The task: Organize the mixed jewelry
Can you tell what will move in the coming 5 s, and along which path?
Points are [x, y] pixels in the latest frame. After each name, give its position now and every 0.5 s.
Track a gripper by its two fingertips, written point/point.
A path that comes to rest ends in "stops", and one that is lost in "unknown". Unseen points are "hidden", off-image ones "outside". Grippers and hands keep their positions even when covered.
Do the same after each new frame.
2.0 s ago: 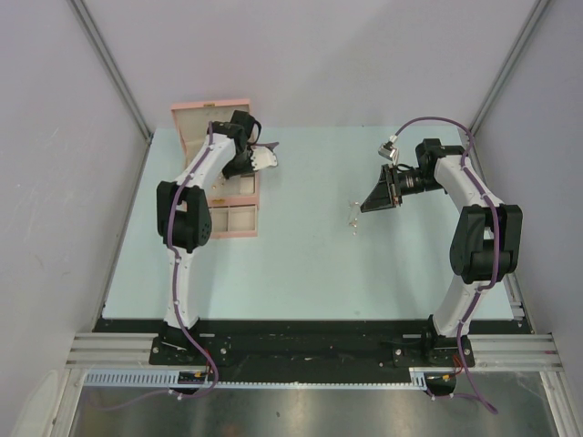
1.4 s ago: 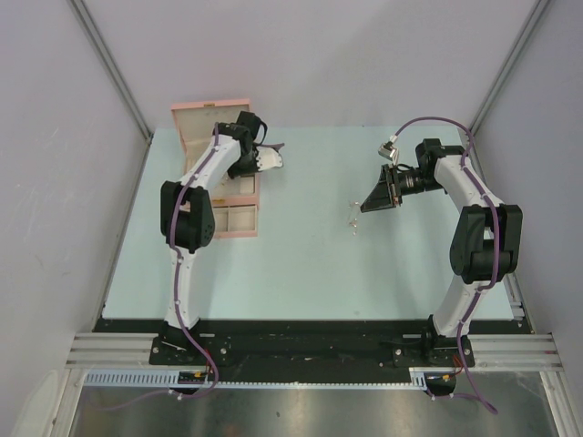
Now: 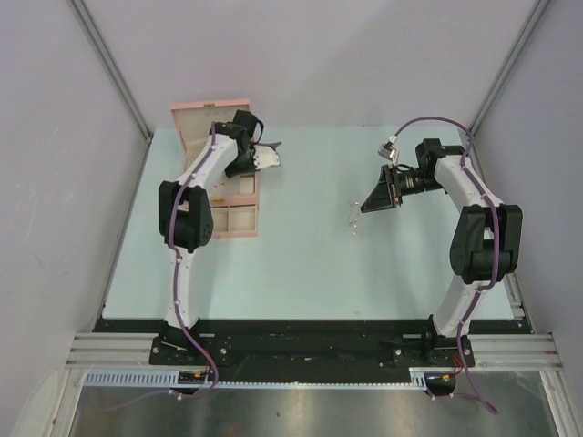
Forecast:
robot's left gripper: [230, 172]/[231, 176] [229, 165]/[230, 170] [235, 163]/[237, 168] [263, 169]/[266, 174] [267, 176]/[271, 180] [265, 176]/[268, 180] [265, 176]/[268, 180] [265, 176]/[268, 180] [265, 180]/[268, 183] [264, 185]/[267, 188] [273, 190]/[276, 194]
robot's right gripper: [361, 209]/[362, 209] [361, 209]/[362, 209] [362, 210]/[363, 211] [371, 223]/[375, 223] [356, 213]/[365, 208] [356, 212]/[364, 208] [358, 212]/[365, 208] [359, 206]/[367, 203] [358, 204]/[365, 201] [360, 200]/[361, 199] [358, 203]/[358, 203]

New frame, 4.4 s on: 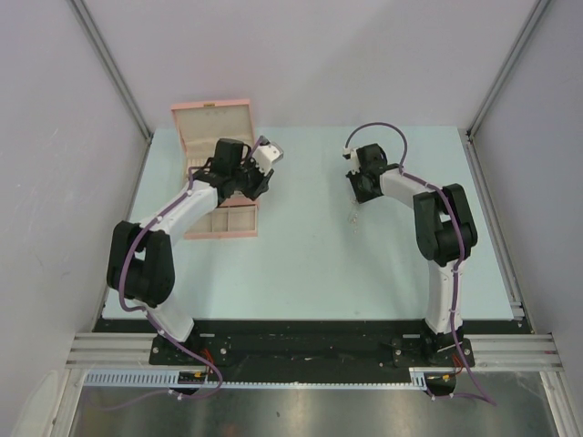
thin silver necklace: [353, 217] [353, 215] [347, 201] [336, 198] [334, 199] [331, 197] [331, 197] [330, 197] [330, 197] [328, 202] [309, 206]
robot's left gripper: [264, 185]/[267, 188] [272, 190]/[275, 194] [300, 195]/[303, 200] [319, 191]/[321, 199] [325, 186]/[329, 203] [328, 188]/[331, 202] [329, 192]/[331, 201] [331, 190]/[332, 196] [331, 195]/[331, 195] [327, 198]/[327, 198] [302, 195]/[302, 195]
robot's right gripper: [360, 200]/[361, 199] [359, 203]/[359, 203] [348, 192]/[348, 192] [339, 187]/[339, 187] [334, 179]/[334, 179] [333, 179]/[333, 179] [333, 179]/[333, 179] [332, 180]/[332, 180] [332, 182]/[332, 182] [332, 187]/[332, 187] [314, 193]/[314, 193]

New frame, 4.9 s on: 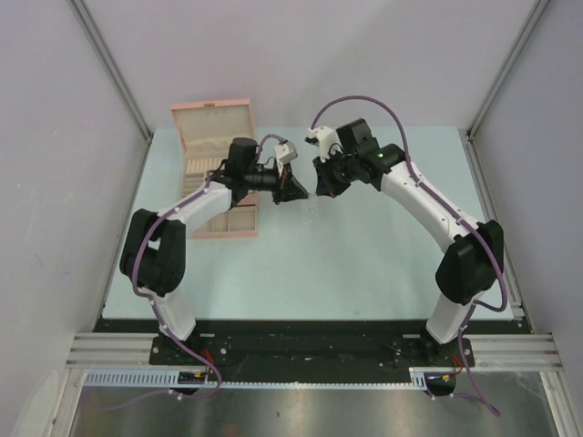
thin silver necklace: [313, 206] [288, 208] [266, 210] [251, 211] [243, 213] [242, 216] [241, 221] stops
robot's left gripper: [308, 195]/[308, 195] [281, 201]/[281, 201] [258, 201]/[258, 201] [242, 199]/[242, 199] [234, 205]/[234, 205] [234, 210]/[234, 210] [234, 219]/[234, 219] stops
robot's right gripper: [318, 192]/[318, 192] [290, 200]/[290, 200] [266, 199]/[266, 199] [251, 198]/[251, 198] [246, 203]/[246, 203] [245, 206]/[245, 206] [245, 213]/[245, 213] [245, 214]/[245, 214] [248, 212]/[248, 212] [249, 208]/[249, 208] [252, 208]/[252, 208]

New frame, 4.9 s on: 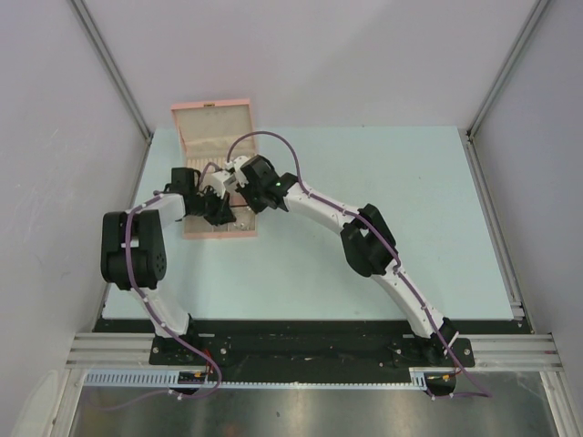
thin silver necklace: [241, 221] [243, 221] [244, 221] [244, 220] [244, 220] [244, 220] [244, 220] [244, 220] [245, 218] [245, 213] [245, 209]
pink jewelry box drawer: [220, 220] [220, 220] [220, 220] [220, 220] [220, 220] [220, 220] [220, 220] [220, 220] [220, 218] [221, 212] [221, 207]
robot's left gripper: [236, 218]/[236, 219] [236, 218]/[237, 219] [236, 218]/[237, 219] [231, 216]/[233, 218] [228, 226]/[231, 229] [212, 230]/[219, 234] [213, 239]/[221, 242] [216, 239]/[223, 241] [216, 238]/[224, 240] [216, 229]/[225, 230] [219, 223]/[228, 225]
robot's right gripper: [251, 208]/[251, 208] [251, 209]/[252, 208] [249, 212]/[253, 209] [249, 208]/[254, 204] [252, 218]/[258, 211] [270, 232]/[275, 225] [275, 229]/[280, 222] [280, 225]/[285, 217] stops

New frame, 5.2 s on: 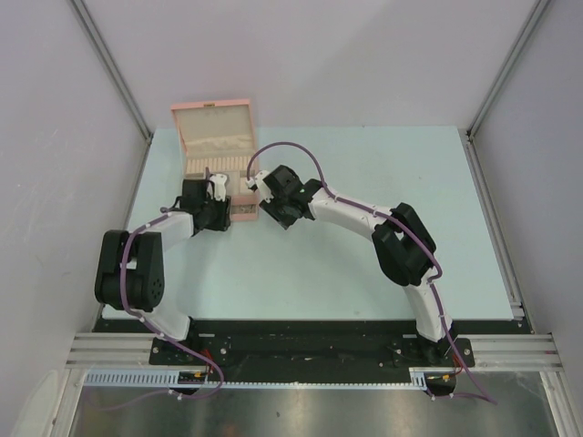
robot's left gripper: [220, 221]/[229, 223] [218, 215]/[230, 217] [218, 212]/[230, 213] [217, 211]/[231, 212] [216, 211]/[234, 211] [214, 211]/[234, 211] [207, 199]/[229, 202] [192, 193]/[220, 199] [172, 171]/[203, 175] [170, 152]/[198, 154] [172, 136]/[200, 139]
robot's right gripper: [282, 222]/[288, 215] [284, 222]/[290, 215] [284, 221]/[290, 214] [285, 220]/[291, 214] [285, 220]/[291, 214] [285, 221]/[291, 214] [285, 213]/[291, 206] [294, 198]/[302, 190] [321, 182]/[341, 168] [336, 183]/[362, 168] [339, 187]/[364, 173]

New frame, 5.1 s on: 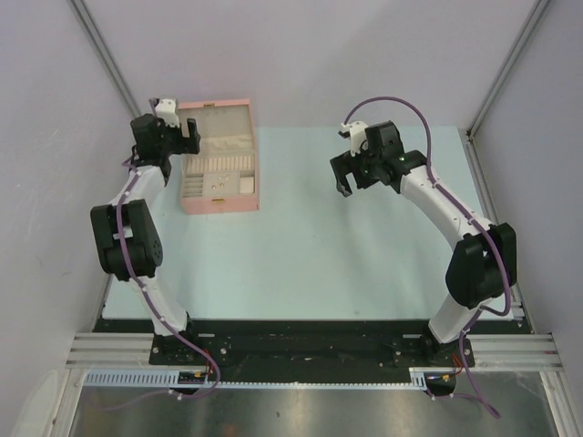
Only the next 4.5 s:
pink jewelry box lid: [214, 127] [214, 127] [214, 127] [214, 127] [214, 127] [214, 127] [214, 128] [214, 139] [217, 155] [219, 166]
robot's left gripper: [170, 133]/[198, 136] [166, 125]/[193, 129] [173, 117]/[198, 124] [175, 129]/[198, 137] [168, 130]/[191, 137] [169, 119]/[192, 125] [180, 123]/[201, 132] [179, 136]/[200, 145] [177, 158]/[200, 167] [174, 182]/[199, 192]

